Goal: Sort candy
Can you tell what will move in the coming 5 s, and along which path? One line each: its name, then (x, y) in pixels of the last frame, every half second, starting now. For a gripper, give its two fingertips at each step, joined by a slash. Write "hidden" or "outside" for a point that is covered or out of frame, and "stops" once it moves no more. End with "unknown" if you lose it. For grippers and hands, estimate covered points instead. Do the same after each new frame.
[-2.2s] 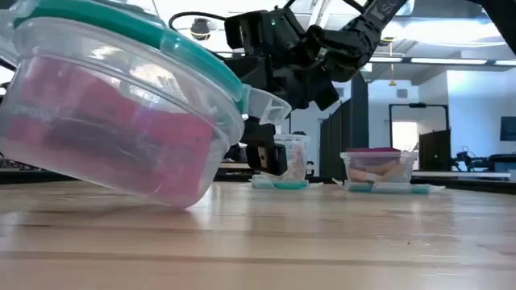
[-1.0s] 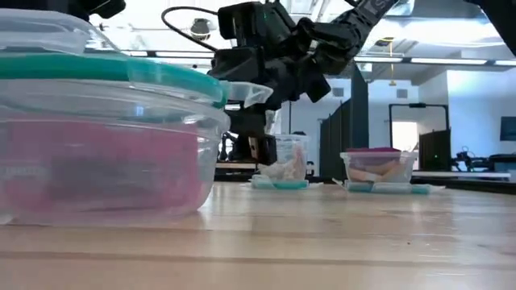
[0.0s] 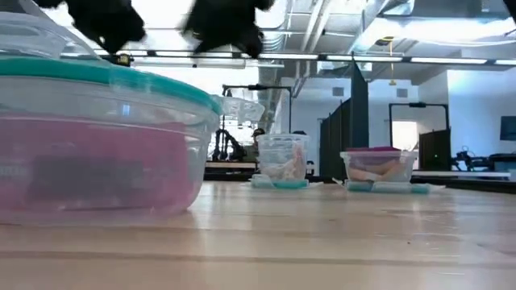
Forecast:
teal-lidded container with pink candy: (81, 135) (81, 135) (82, 135) (85, 134) (60, 125) (81, 127) (129, 131) (142, 134) (97, 119) (93, 128) (93, 135)
left gripper: (113, 53)/(139, 39) (101, 71)/(125, 66) (69, 68)/(85, 68) (64, 66)/(81, 66) (48, 44)/(69, 47) (52, 40)/(72, 40) (44, 48)/(64, 50) (56, 58)/(77, 60) (85, 50)/(105, 50) (67, 57)/(87, 58) (52, 64)/(73, 65)
right gripper: (193, 53)/(255, 56) (137, 81)/(184, 87) (109, 81)/(137, 90) (109, 81)/(137, 90) (121, 71)/(149, 79) (165, 52)/(193, 60) (113, 21)/(231, 55) (211, 74)/(262, 84) (145, 58)/(269, 71) (116, 66)/(216, 80) (98, 73)/(172, 87)

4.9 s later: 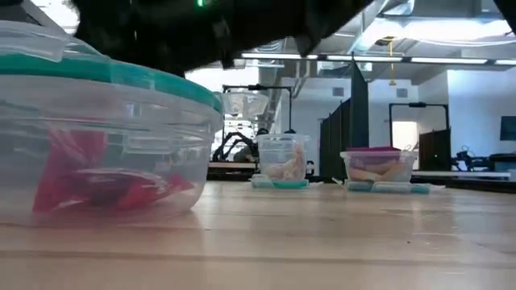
teal-lidded container with pink candy: (90, 135) (105, 135) (131, 127) (85, 101) (99, 114) (113, 128) (127, 142) (126, 142) (143, 144) (152, 146) (158, 146)
left gripper: (52, 63)/(73, 64) (52, 68)/(73, 69) (64, 66)/(85, 68) (60, 56)/(81, 58) (63, 64)/(85, 64) (66, 71)/(89, 70) (69, 79)/(93, 77) (78, 82)/(106, 76) (60, 68)/(89, 52) (66, 76)/(93, 62) (78, 90)/(103, 84)
right gripper: (93, 72)/(173, 87) (117, 77)/(165, 89) (141, 64)/(189, 77) (129, 64)/(177, 77) (156, 75)/(199, 84) (183, 85)/(220, 91) (210, 95)/(242, 98) (189, 92)/(227, 95) (196, 91)/(226, 87) (181, 94)/(210, 90) (158, 98)/(189, 98)

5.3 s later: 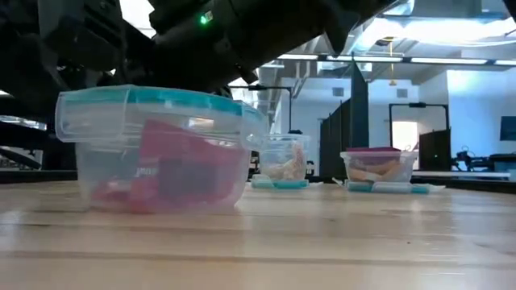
teal-lidded container with pink candy: (162, 147) (161, 135) (150, 131) (151, 145) (169, 147) (159, 146) (160, 145) (168, 140) (162, 145) (170, 143) (169, 143)
left gripper: (85, 98)/(109, 97) (78, 82)/(103, 75) (93, 61)/(118, 38) (101, 82)/(119, 50) (106, 90)/(125, 71) (121, 68)/(129, 63) (89, 95)/(113, 84) (93, 95)/(117, 85) (89, 97)/(113, 87) stops
right gripper: (145, 101)/(177, 103) (135, 57)/(201, 73) (147, 9)/(269, 38) (197, 40)/(301, 57) (244, 98)/(278, 108) (176, 48)/(300, 76) (153, 89)/(210, 97) (149, 85)/(198, 93) (143, 87)/(192, 95) stops

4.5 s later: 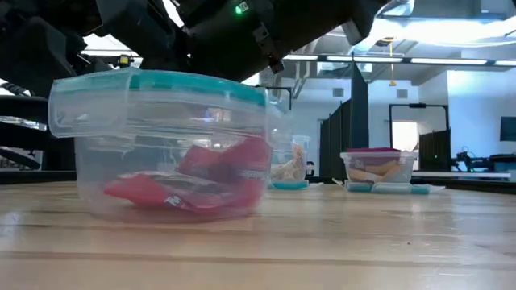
teal-lidded container with pink candy: (170, 143) (169, 143) (167, 143) (165, 143) (177, 143) (188, 149) (200, 159) (202, 163) (206, 164) stops
tall clear container with white candy: (283, 159) (283, 159) (283, 159) (283, 159) (283, 159) (283, 159) (283, 159) (283, 159) (283, 159) (283, 159) (284, 130)
left gripper: (87, 95)/(111, 85) (89, 95)/(112, 86) (91, 95)/(113, 86) (93, 95)/(115, 87) (85, 96)/(106, 83) (81, 95)/(104, 73) (85, 96)/(104, 72) (103, 95)/(111, 73) (114, 95)/(118, 74) (105, 102)/(117, 74) (103, 103)/(117, 74)
right gripper: (143, 85)/(192, 93) (143, 85)/(191, 93) (142, 85)/(190, 93) (141, 85)/(189, 93) (177, 21)/(273, 50) (179, 80)/(235, 91) (182, 126)/(214, 128) (212, 99)/(236, 99) (263, 68)/(278, 65) (270, 130)/(278, 130) (271, 114)/(278, 114)

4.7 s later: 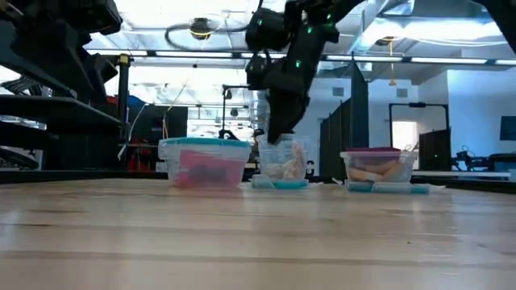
tall clear container with white candy: (283, 159) (284, 111) (286, 82) (295, 127) (301, 155) stops
round clear lid with teal rim: (281, 183) (281, 183) (281, 183) (281, 183) (281, 183) (281, 183) (281, 183) (281, 183) (281, 182) (281, 181) (292, 99)
left gripper: (103, 103)/(117, 74) (103, 103)/(116, 74) (102, 103)/(115, 74) (98, 104)/(111, 76) (92, 105)/(106, 78) (83, 105)/(102, 78) (83, 105)/(102, 78) (83, 105)/(102, 78) (83, 105)/(102, 78) (83, 105)/(102, 78) (103, 88)/(118, 70)
right gripper: (268, 143)/(275, 143) (273, 94)/(279, 95) (275, 53)/(283, 55) (274, 46)/(281, 47) (265, 70)/(279, 75) (251, 134)/(280, 145) (261, 157)/(288, 164) (268, 172)/(289, 175) (272, 177)/(286, 179) (276, 177)/(284, 179) outside

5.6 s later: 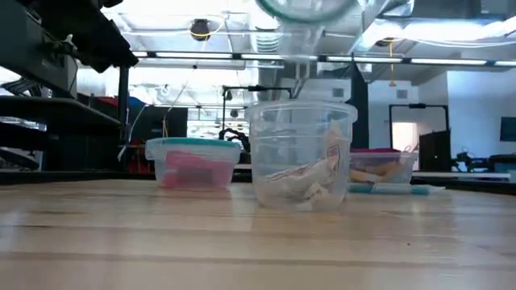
tall clear container with white candy: (301, 155) (301, 155) (306, 156) (309, 159) (312, 161) (311, 161) (307, 161) stops
round clear lid with teal rim: (306, 0) (296, 46) (306, 71) (304, 70) (302, 69) (313, 90) (314, 104) (313, 112) (316, 121) stops
left gripper: (127, 68)/(137, 61) (124, 68)/(133, 60) (121, 67)/(130, 60) (117, 69)/(126, 63) (114, 71)/(122, 65) (111, 71)/(120, 65) (110, 71)/(119, 65) (118, 71)/(127, 66) (131, 72)/(139, 67) (197, 128)/(203, 118) (259, 159)/(267, 150)
right gripper: outside outside (300, 26)/(316, 27) (302, 25)/(316, 27) (304, 24)/(316, 27) (304, 54)/(314, 55) (297, 72)/(308, 73) (308, 76)/(319, 77) (333, 81)/(342, 79) (336, 113)/(352, 119) (335, 122)/(352, 130)

